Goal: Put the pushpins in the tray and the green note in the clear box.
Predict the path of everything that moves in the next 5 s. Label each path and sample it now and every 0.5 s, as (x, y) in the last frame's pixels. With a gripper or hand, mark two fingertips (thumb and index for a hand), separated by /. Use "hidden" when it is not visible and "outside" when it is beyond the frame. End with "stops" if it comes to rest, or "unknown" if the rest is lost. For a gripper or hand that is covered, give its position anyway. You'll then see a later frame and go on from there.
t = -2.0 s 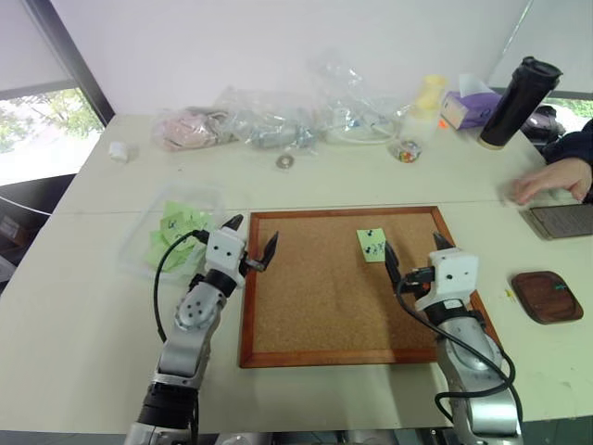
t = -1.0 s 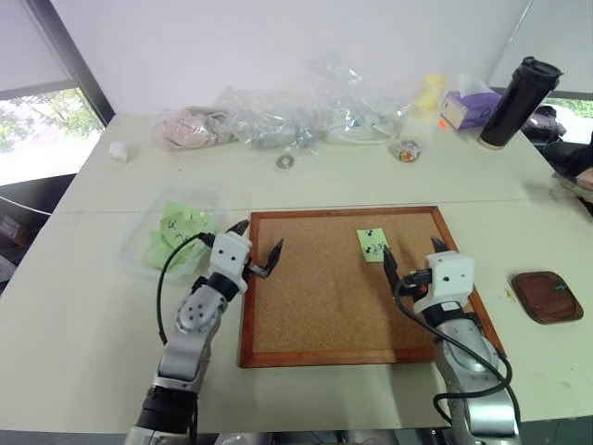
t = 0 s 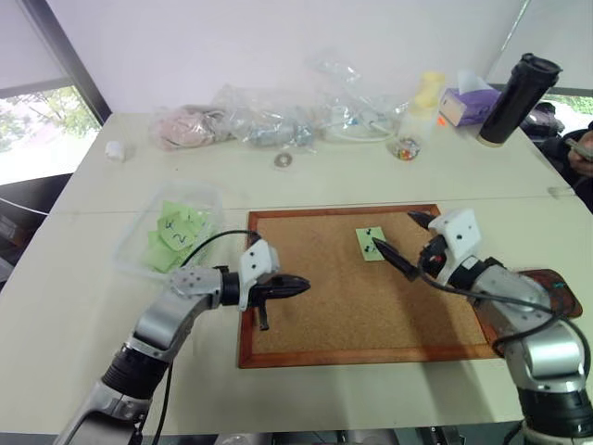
green note marked 28: (372, 244) (376, 245) (376, 244) (376, 244) (375, 244) (376, 244) (378, 244) (383, 246) (388, 250) stops
blue pushpin: (369, 232) (372, 233) (372, 232) (372, 232) (372, 232) (377, 225) (399, 200) hidden hidden hidden hidden
red pushpin: hidden (391, 250) hidden hidden hidden hidden (392, 250) (397, 251) (403, 256) stops
black pushpin: (366, 248) (370, 249) (370, 248) (369, 248) (369, 249) (369, 248) (371, 249) (375, 250) (381, 255) stops
dark wooden tray: (546, 295) (550, 297) (550, 297) (550, 297) (549, 297) (549, 297) hidden (561, 303) stops
left gripper: (309, 282)/(310, 286) (309, 294)/(310, 297) (309, 293)/(310, 297) (309, 292)/(310, 296) (309, 292)/(310, 295) (309, 290)/(311, 294) (311, 290)/(312, 294) (314, 290)/(316, 294) (321, 297)/(322, 300) stops
right gripper: (372, 237)/(408, 212) (368, 231)/(393, 208) (369, 237)/(388, 219) (368, 237)/(385, 220) (365, 238)/(385, 219) (372, 226)/(375, 223) (417, 206)/(420, 203) (536, 245)/(536, 241) (567, 294)/(569, 289) (534, 296)/(537, 292) (545, 299)/(552, 295)
human hand: (579, 146)/(570, 159) (580, 146)/(570, 160) (580, 146)/(570, 160) (579, 146)/(568, 160) (579, 147)/(568, 161) (579, 148)/(568, 161) (582, 149)/(572, 163) (587, 152)/(580, 164) (589, 153)/(582, 165) outside (589, 153)/(582, 165)

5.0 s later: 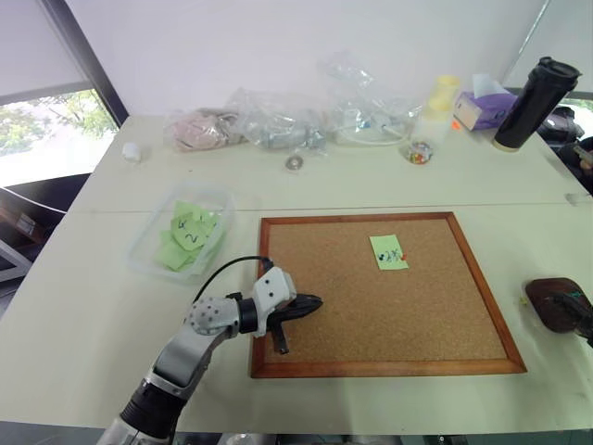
blue pushpin: hidden hidden hidden hidden hidden hidden (551, 303) (553, 307) (561, 316) hidden hidden
red pushpin: (404, 258) (404, 258) (405, 258) (402, 257) (401, 257) hidden hidden hidden hidden hidden (559, 300)
right gripper: (545, 299)/(552, 295) (529, 294)/(542, 289) (461, 267)/(488, 263) (397, 260)/(430, 249) (396, 256)/(406, 251) (426, 242)/(429, 239) (544, 256)/(546, 252) (549, 300)/(553, 297) (543, 291)/(553, 281) (551, 278)/(553, 273) (514, 259)/(522, 255)

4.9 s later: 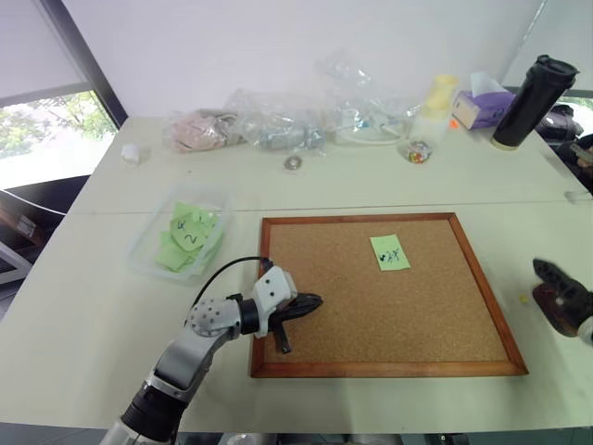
green note marked 28: (390, 252) (392, 253) (391, 253) (389, 252) (389, 252) (483, 237) (496, 250) (388, 251) (356, 263) (357, 259) (359, 257)
black pushpin: (383, 258) (385, 259) (383, 258) (382, 258) (381, 258) (476, 238) (488, 247) (381, 253) (349, 268) stops
left gripper: (322, 298)/(323, 301) (322, 298)/(324, 302) (322, 298)/(324, 302) (322, 298)/(323, 301) (322, 298)/(323, 301) (321, 298)/(323, 301) (321, 298)/(322, 301) (310, 273)/(312, 276) (327, 243)/(343, 261) (322, 235)/(340, 245) (347, 235)/(355, 237)
right gripper: (533, 263)/(535, 259) (441, 244)/(473, 242) (409, 251)/(431, 245) (376, 258)/(389, 249) (374, 257)/(379, 252) (472, 235)/(472, 231) (484, 245)/(485, 240) (376, 252)/(378, 249) (344, 270)/(347, 265) stops

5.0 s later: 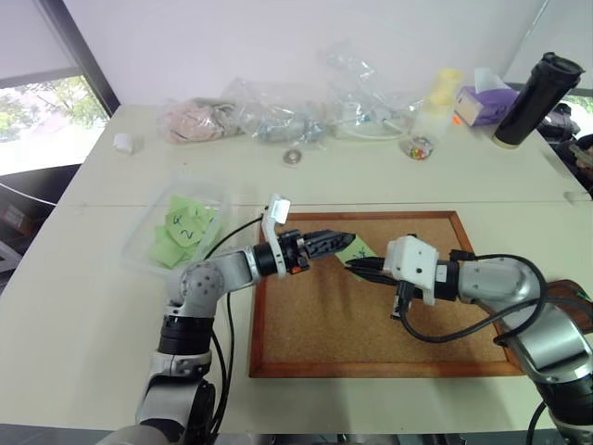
green note marked 28: (359, 257) (359, 255) (358, 256) (357, 258) (345, 262) (340, 272) (343, 292) (347, 300) (347, 302) (346, 300) (346, 297)
black pushpin: (349, 265) (348, 264) (345, 264) (344, 264) (345, 261) (482, 246) hidden hidden hidden hidden hidden
left gripper: (348, 235)/(356, 236) (348, 239)/(352, 241) (353, 241)/(356, 242) (355, 242)/(358, 244) (339, 244)/(341, 246) (334, 255)/(338, 257) (340, 276)/(343, 277) (345, 284)/(347, 287) (345, 286)/(347, 288) (344, 284)/(347, 286) (344, 281)/(347, 284)
right gripper: (345, 268)/(346, 262) (343, 265)/(344, 261) (340, 266)/(341, 261) (338, 267)/(339, 260) (340, 263)/(342, 257) (478, 245)/(478, 241) (570, 284)/(573, 280) (588, 303)/(591, 299) (574, 307)/(582, 301) (558, 297)/(574, 293) (552, 291)/(562, 282)

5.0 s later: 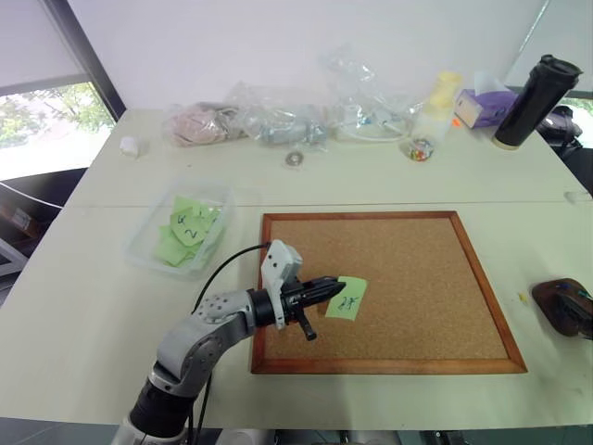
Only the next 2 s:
green note marked 28: (346, 298) (347, 287) (315, 254) (208, 236) (170, 231)
left gripper: (344, 282)/(347, 285) (346, 271)/(348, 273) (313, 239)/(317, 242) (202, 220)/(209, 223) (156, 219)/(181, 226)
right gripper: (555, 293)/(563, 285) (510, 259)/(544, 249) (391, 285)/(405, 248) (368, 279)/(379, 238) (361, 275)/(371, 234)

